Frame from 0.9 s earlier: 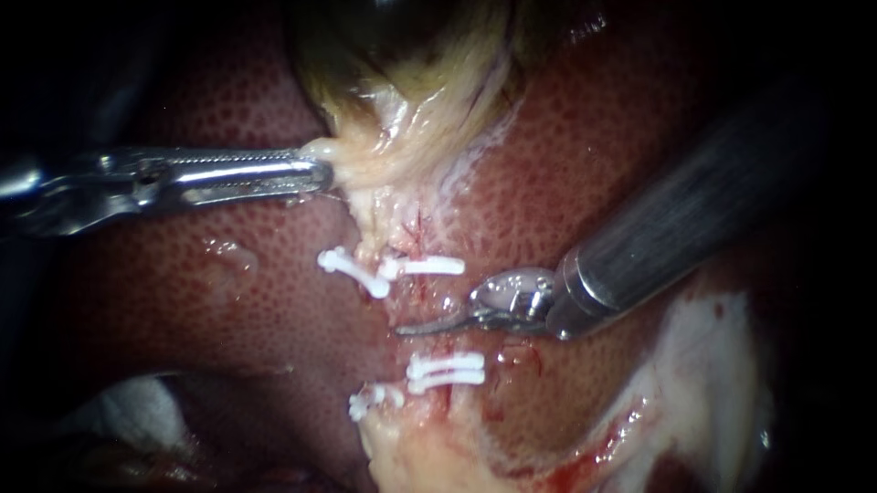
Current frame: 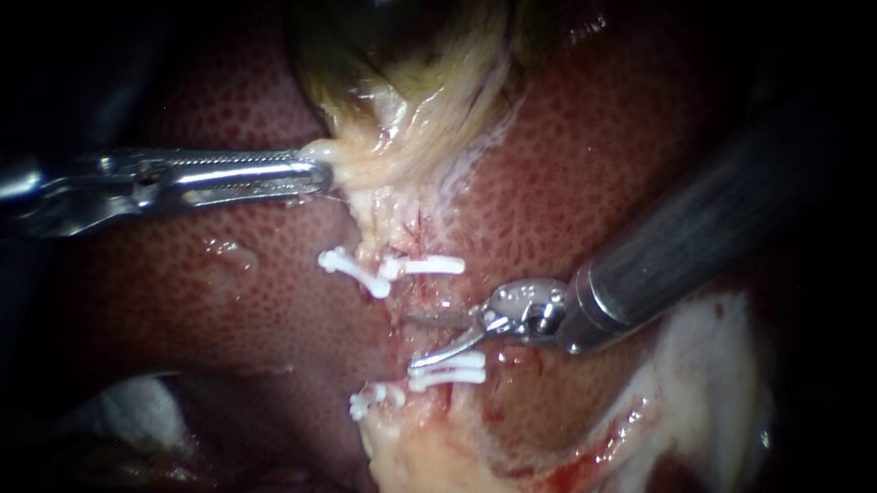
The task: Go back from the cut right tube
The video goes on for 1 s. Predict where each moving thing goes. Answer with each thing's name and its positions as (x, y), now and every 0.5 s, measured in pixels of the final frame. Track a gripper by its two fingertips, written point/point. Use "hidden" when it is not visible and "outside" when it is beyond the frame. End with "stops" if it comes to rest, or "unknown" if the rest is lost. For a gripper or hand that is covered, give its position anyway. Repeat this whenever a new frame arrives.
right gripper: (407, 316)/(411, 367) (460, 320)/(466, 378) (524, 262)/(530, 330)

